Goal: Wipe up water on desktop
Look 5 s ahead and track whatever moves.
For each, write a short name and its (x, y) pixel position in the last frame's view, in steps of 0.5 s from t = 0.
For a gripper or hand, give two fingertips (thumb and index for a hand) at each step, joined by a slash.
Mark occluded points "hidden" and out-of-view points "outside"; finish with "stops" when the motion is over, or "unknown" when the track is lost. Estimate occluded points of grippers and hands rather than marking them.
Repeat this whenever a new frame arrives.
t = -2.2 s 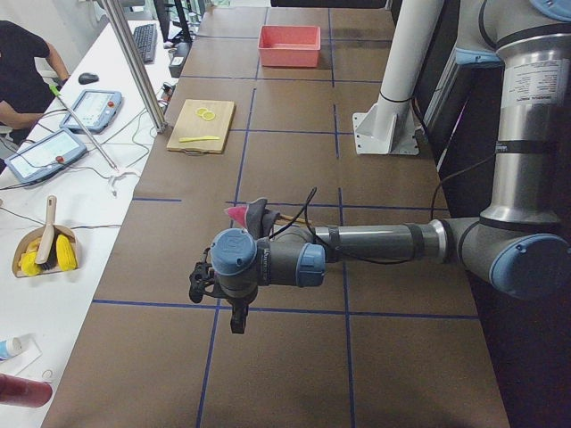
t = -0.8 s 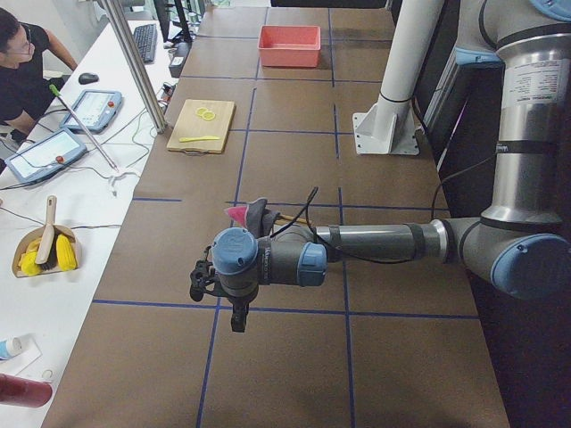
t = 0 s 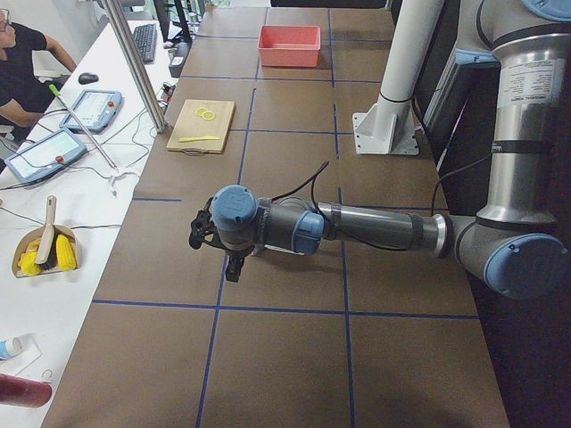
grey and pink cloth: (254, 224) (254, 224) (254, 224) (254, 224) (254, 224) (254, 224) (254, 224) (253, 221) (247, 210) (239, 183) (238, 147)
left gripper: (232, 282)/(234, 275) (236, 262)/(238, 253) (240, 242)/(242, 231) (240, 234)/(242, 223) (239, 231)/(242, 220) (240, 229)/(242, 220) (241, 227)/(243, 219) (243, 223)/(244, 217) (240, 212)/(240, 207) (232, 182)/(233, 178) (230, 142)/(231, 139)
hand on the right: (72, 72)/(77, 75) (63, 83)/(67, 86) (53, 93)/(58, 96) stops

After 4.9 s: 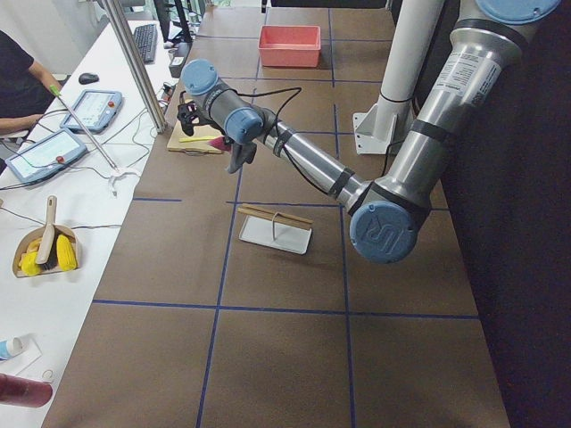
grey and pink cloth: (236, 150) (245, 138) (254, 125) (263, 113) (279, 101) (283, 97) (284, 95) (285, 94) (286, 94) (286, 94) (288, 87)
left gripper: (227, 145)/(228, 142) (237, 132)/(238, 129) (247, 119)/(248, 116) (256, 106)/(257, 103) (275, 93)/(276, 91) (280, 90)/(281, 87) (281, 89)/(282, 86) (282, 89)/(283, 85) (281, 89)/(282, 85) (280, 90)/(281, 85) (267, 95)/(268, 89)
right gripper: outside outside outside (283, 75)/(297, 78) (288, 78)/(301, 81) (290, 78)/(301, 81) (291, 78)/(299, 81) (291, 78)/(298, 81) (293, 78)/(298, 80) (294, 78)/(297, 79) (295, 72)/(299, 73)

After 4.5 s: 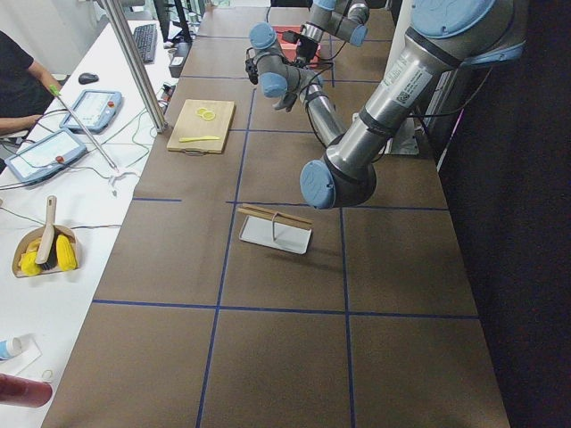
grey and pink cloth: (286, 95) (288, 87) (289, 80) (293, 79) (299, 85) (301, 90) (291, 92) (284, 90) (278, 86) (293, 97) (304, 106)
left gripper: (281, 90)/(282, 85) (268, 95)/(269, 89) (255, 99)/(256, 93) (242, 122)/(243, 116) (228, 165)/(230, 158) (219, 200)/(221, 193) (223, 218)/(225, 211) (228, 226)/(230, 219) (232, 232)/(234, 225) (230, 239)/(233, 232) (228, 245)/(231, 238)
right gripper: (294, 78)/(297, 79) (295, 72)/(299, 73) (296, 66)/(300, 67) (298, 66)/(302, 67) (300, 74)/(304, 75) (298, 81)/(302, 81) (286, 84)/(289, 84) (278, 82)/(282, 82) (272, 79)/(275, 79) (289, 90)/(293, 90) (302, 100)/(306, 100)

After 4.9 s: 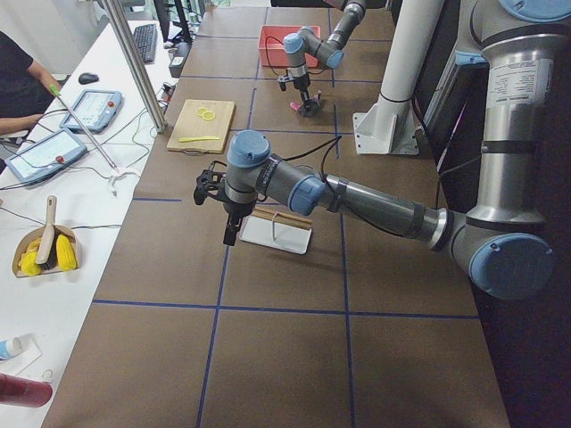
grey and pink cloth: (307, 107) (296, 103) (285, 98) (278, 78) (273, 53) (267, 27) (270, 16) (278, 12) (281, 30) (281, 48) (281, 48)
left gripper: (228, 245)/(231, 238) (229, 246)/(231, 238) (229, 246)/(232, 239) (233, 261)/(235, 253) (237, 279)/(239, 272) (241, 298)/(243, 290) (246, 311)/(248, 303) (252, 322)/(254, 314) stops
right gripper: (305, 101)/(309, 101) (293, 96)/(297, 96) (281, 91)/(285, 91) (275, 70)/(278, 70) (270, 43)/(273, 43) (265, 17)/(268, 17) (269, 6)/(272, 6) (276, 3)/(280, 3) (276, 5)/(282, 6) (275, 8)/(283, 10) outside

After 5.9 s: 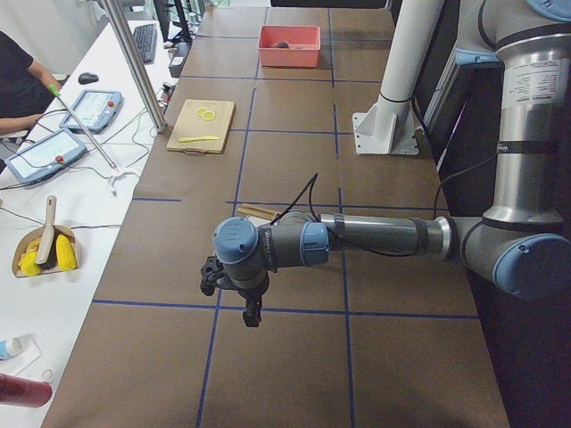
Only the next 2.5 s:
left gripper: (252, 326)/(253, 318) (251, 331)/(253, 323) (251, 336)/(252, 328) (251, 340)/(252, 332) stops

